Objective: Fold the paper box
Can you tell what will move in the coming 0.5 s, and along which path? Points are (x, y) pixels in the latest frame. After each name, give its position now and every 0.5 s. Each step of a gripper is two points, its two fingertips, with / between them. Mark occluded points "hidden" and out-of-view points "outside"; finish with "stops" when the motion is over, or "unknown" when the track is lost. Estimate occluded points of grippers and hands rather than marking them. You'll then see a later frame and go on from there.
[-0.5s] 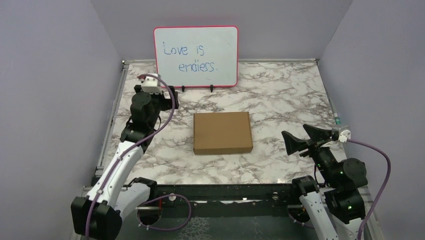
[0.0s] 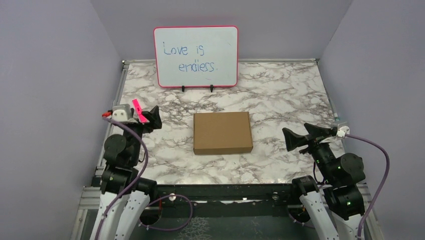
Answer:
robot's left gripper: (134, 108)/(157, 105) (127, 119)/(149, 116)

